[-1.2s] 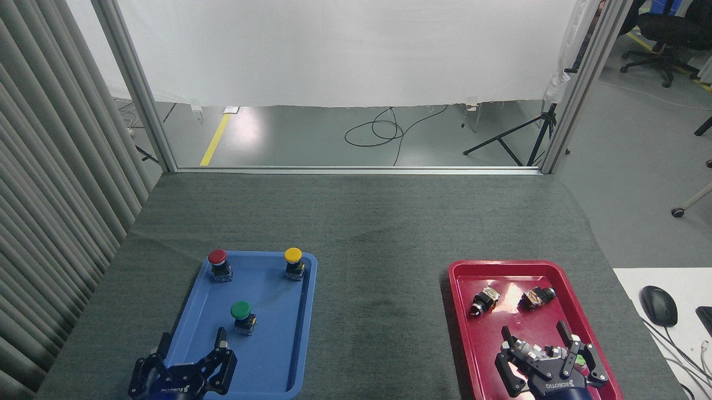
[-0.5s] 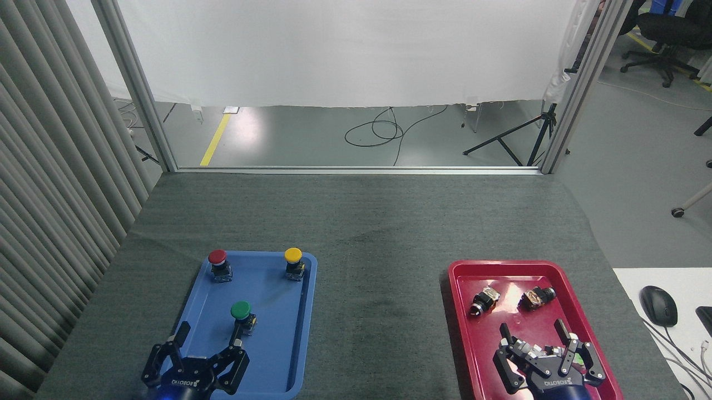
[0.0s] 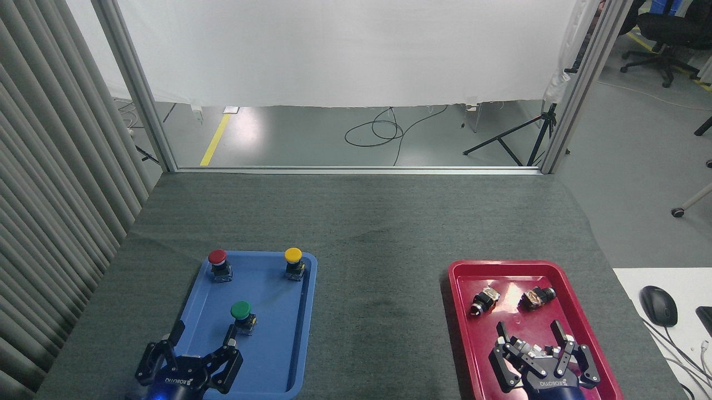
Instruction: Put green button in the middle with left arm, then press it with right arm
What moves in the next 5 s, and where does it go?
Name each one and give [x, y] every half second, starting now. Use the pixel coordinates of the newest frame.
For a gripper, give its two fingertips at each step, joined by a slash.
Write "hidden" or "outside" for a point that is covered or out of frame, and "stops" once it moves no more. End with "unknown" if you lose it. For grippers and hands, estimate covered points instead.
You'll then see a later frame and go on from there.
green push button: [243, 318] [243, 318] [243, 318] [243, 318] [243, 318] [244, 318] [269, 311] [338, 312] [384, 327] [379, 339] [381, 335]
robot's left gripper: [182, 320]/[230, 322] [184, 322]/[231, 325] [186, 323]/[233, 326] [204, 331]/[248, 332] [214, 317]/[252, 318] [233, 308]/[250, 309] [250, 306]/[250, 306] [359, 301]/[359, 301] [369, 309]/[401, 335] [366, 303]/[400, 330] [281, 299]/[323, 315]
robot's right gripper: [552, 322]/[502, 325] [552, 323]/[502, 325] [550, 323]/[500, 326] [548, 324]/[499, 328] [550, 322]/[501, 326] [551, 322]/[501, 326] [548, 322]/[499, 326] [549, 323]/[499, 326] [531, 317]/[484, 322] [500, 309]/[466, 312] [430, 310]/[429, 310]

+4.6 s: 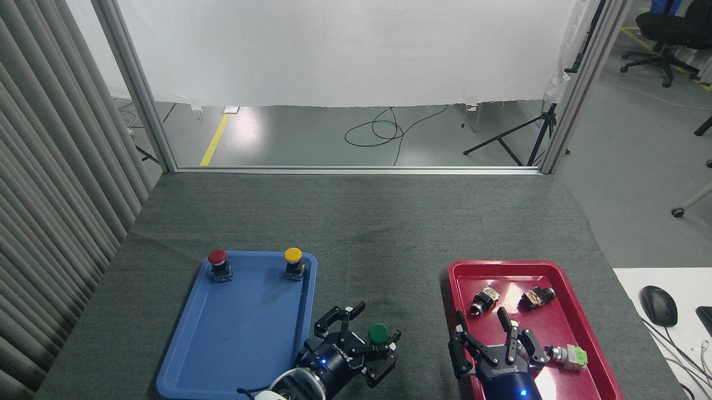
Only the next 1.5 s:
robot's left gripper: [363, 301]/[398, 329] [256, 305]/[300, 317] [184, 326]/[231, 324] [163, 319]/[211, 314]
robot's right gripper: [492, 308]/[466, 310] [422, 311]/[422, 311] [377, 327]/[377, 327] [395, 304]/[393, 304]

